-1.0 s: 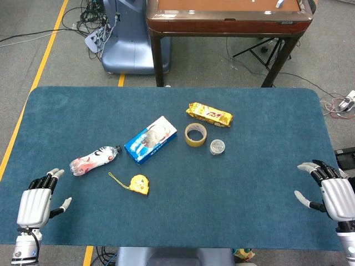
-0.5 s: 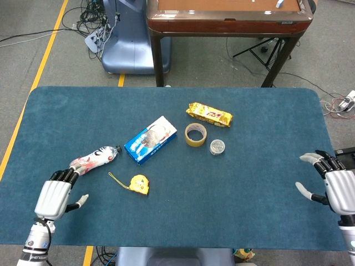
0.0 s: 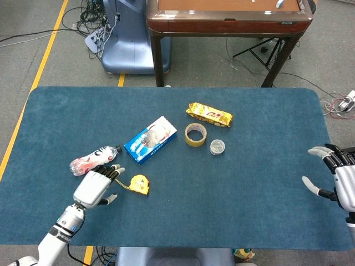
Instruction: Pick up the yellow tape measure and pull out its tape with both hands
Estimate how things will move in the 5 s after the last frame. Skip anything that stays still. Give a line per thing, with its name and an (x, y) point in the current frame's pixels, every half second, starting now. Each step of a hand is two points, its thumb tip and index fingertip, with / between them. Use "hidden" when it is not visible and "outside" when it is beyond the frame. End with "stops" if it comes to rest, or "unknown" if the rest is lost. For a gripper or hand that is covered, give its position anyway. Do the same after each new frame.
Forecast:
yellow tape measure: (139, 185) (139, 185) (139, 185) (139, 185) (141, 184) (139, 177) (146, 171) (156, 167) (161, 165) (160, 163) (158, 162)
left robot hand: (116, 196)/(124, 169) (129, 196)/(140, 171) (134, 194)/(145, 171) (137, 194)/(146, 172) (140, 193)/(147, 172) (138, 187)/(141, 165) (146, 181)/(149, 158) (156, 177)/(157, 154) (161, 175)/(162, 151) (161, 173)/(161, 150) (159, 172)/(158, 149)
right robot hand: (303, 177)/(308, 151) (308, 178)/(313, 153) (310, 179)/(316, 154) (312, 181)/(318, 155) (311, 180)/(318, 155) (277, 177)/(279, 150) (216, 180)/(211, 151) (183, 178)/(175, 150) (170, 173)/(164, 145) (169, 170)/(164, 142) (171, 161)/(167, 137)

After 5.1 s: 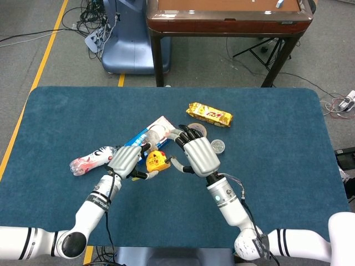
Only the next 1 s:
right robot hand: (172, 159)/(168, 136) (173, 155)/(171, 144) (176, 152)/(175, 148)

